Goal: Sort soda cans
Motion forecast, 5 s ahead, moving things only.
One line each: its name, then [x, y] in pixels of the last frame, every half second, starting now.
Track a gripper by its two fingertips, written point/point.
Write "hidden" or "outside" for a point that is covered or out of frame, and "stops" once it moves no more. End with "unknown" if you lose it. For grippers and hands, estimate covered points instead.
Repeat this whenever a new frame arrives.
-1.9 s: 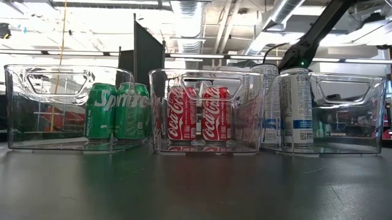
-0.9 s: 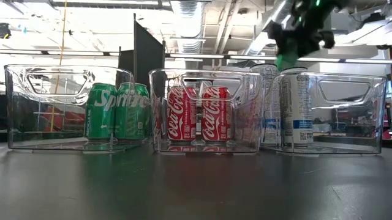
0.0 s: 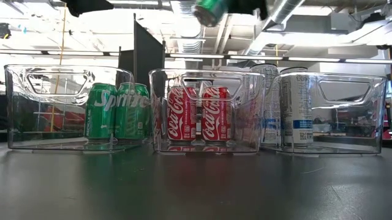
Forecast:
green Sprite can: [214, 4] [149, 2] [120, 38] [99, 61] [83, 79] [79, 94] [83, 103] [84, 104] [84, 105] stops
left gripper: [112, 8]/[114, 5] [112, 9]/[114, 7] [110, 8]/[112, 5] [106, 8]/[109, 5] [103, 9]/[106, 6] [101, 13]/[104, 10] [98, 21]/[101, 18] [92, 39]/[95, 37] [87, 55]/[90, 53] [86, 61]/[89, 59] [86, 61]/[89, 58]
right gripper: [203, 0]/[228, 9] [134, 0]/[165, 5] [103, 37]/[138, 44] [82, 60]/[118, 68] [67, 80]/[101, 85] [62, 96]/[96, 98] [66, 106]/[98, 106] [66, 106]/[99, 106] [65, 105]/[100, 106] [58, 95]/[102, 98] [50, 72]/[93, 78]

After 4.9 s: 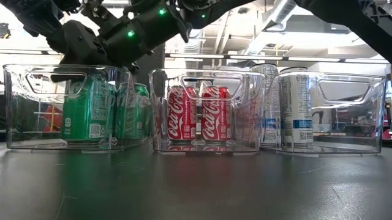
left gripper: [86, 61]/[89, 58] [86, 61]/[89, 58] [86, 61]/[89, 58] [86, 61]/[89, 58] [86, 61]/[89, 58] [86, 61]/[89, 58] [86, 61]/[89, 58] [86, 61]/[89, 58] [86, 61]/[89, 58] [87, 60]/[90, 57] [87, 65]/[95, 65]
right gripper: [51, 79]/[95, 85] [45, 45]/[86, 51] [65, 62]/[98, 66] [86, 78]/[109, 81] [94, 94]/[114, 95] [89, 95]/[111, 96] [92, 96]/[113, 97] [92, 97]/[113, 98] stops

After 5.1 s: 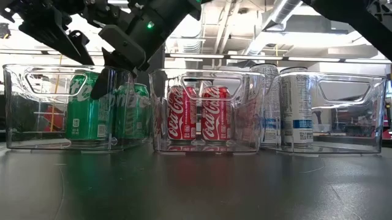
clear plastic bin: [75, 108] [75, 108] [75, 108] [75, 108] [75, 108] [75, 108] [73, 108] [69, 108] stops
left gripper: [86, 66]/[96, 67] [86, 75]/[100, 73] [84, 81]/[99, 78] [82, 83]/[98, 80] [81, 81]/[98, 79] [81, 80]/[98, 78] [83, 77]/[99, 75] [80, 63]/[93, 62] [81, 56]/[94, 56] [79, 35]/[92, 34] [56, 24]/[71, 8]
right gripper: [92, 98]/[114, 99] [100, 93]/[119, 94] [99, 92]/[119, 93] [97, 91]/[117, 92] [93, 90]/[113, 91] [91, 89]/[110, 90] [90, 94]/[108, 95] [81, 100]/[98, 100] [77, 94]/[94, 95] [70, 58]/[81, 59] outside

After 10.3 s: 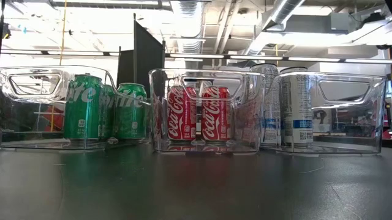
green Sprite can: hidden hidden hidden hidden [38, 3] [68, 11] [117, 27] [117, 56] [116, 82] [117, 88] [118, 92]
left gripper: outside outside outside outside outside outside [116, 29]/[127, 32] [114, 59]/[126, 61] [113, 87]/[125, 87] [116, 93]/[126, 92] [118, 97]/[127, 96]

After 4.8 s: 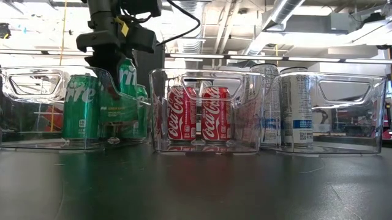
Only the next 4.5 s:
green Sprite can: [118, 92] [118, 93] [117, 94] [117, 99] [116, 106] [116, 109] stops
left gripper: [118, 97]/[127, 96] [118, 97]/[127, 97] [118, 98]/[127, 97] [119, 97]/[128, 97] [119, 96]/[129, 97] [120, 92]/[130, 93] [121, 83]/[130, 85] [121, 75]/[130, 77] [108, 25]/[105, 19] outside

